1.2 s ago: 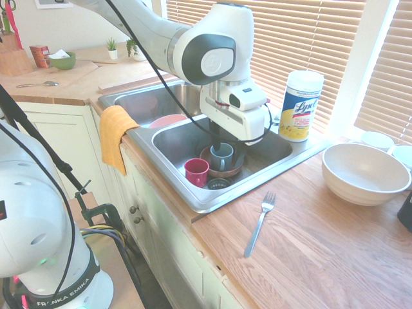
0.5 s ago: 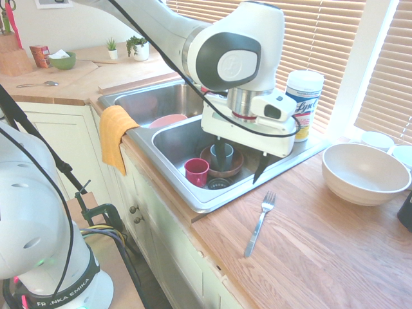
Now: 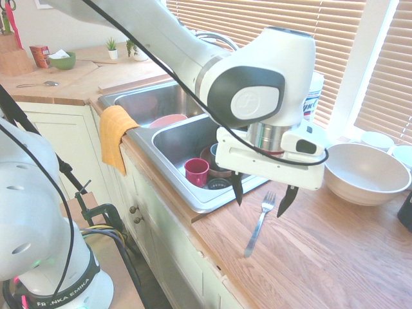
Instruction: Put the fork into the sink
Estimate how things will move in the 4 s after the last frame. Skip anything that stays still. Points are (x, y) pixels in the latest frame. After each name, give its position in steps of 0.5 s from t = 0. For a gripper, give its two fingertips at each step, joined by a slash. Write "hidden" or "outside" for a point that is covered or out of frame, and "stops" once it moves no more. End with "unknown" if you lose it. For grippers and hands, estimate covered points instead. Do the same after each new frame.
silver fork: (260, 223) (260, 223) (260, 223) (260, 222) (259, 218) (263, 186) (251, 151) (225, 139) (217, 165)
gripper: (278, 210)/(243, 200) (280, 225)/(245, 213) (277, 219)/(246, 209) (271, 216)/(252, 210) (263, 213)/(260, 212) (276, 177)/(276, 177) (248, 125)/(248, 125) (231, 134)/(231, 134) (222, 163)/(222, 163)

